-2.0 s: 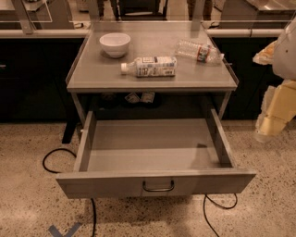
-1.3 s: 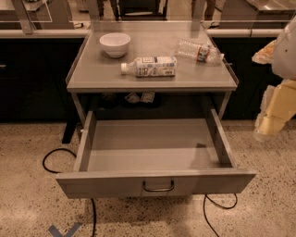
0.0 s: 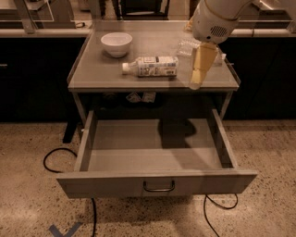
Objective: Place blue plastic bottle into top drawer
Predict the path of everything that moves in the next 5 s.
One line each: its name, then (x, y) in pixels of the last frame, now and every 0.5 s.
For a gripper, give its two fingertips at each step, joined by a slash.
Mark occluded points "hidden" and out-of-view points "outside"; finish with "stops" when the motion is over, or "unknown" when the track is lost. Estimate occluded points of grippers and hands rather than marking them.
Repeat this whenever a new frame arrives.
robot gripper: (194, 87)/(186, 28) (190, 85)/(181, 28) (179, 79)/(166, 28) (152, 79)/(135, 36) (140, 79)/(124, 39) (144, 78)/(130, 37) (157, 80)/(149, 39) (155, 86)/(148, 46) (154, 87)/(148, 52) (153, 87)/(149, 57) (153, 87)/(150, 61)

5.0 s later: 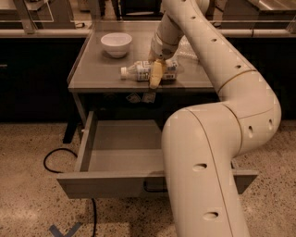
plastic bottle with blue-white label: (150, 71) (137, 53) (134, 40) (136, 29) (137, 25) (164, 33) (191, 55) (190, 64) (190, 91) (179, 128) (175, 137)
robot gripper: (153, 87)/(150, 61) (140, 67)/(139, 47) (136, 56)/(136, 37) (137, 49)/(138, 29) (138, 46)/(139, 26) (161, 52)/(165, 32) (184, 72)/(190, 52) (183, 80)/(190, 60) (182, 104)/(190, 86) (171, 139)/(180, 123) (167, 148)/(176, 132)

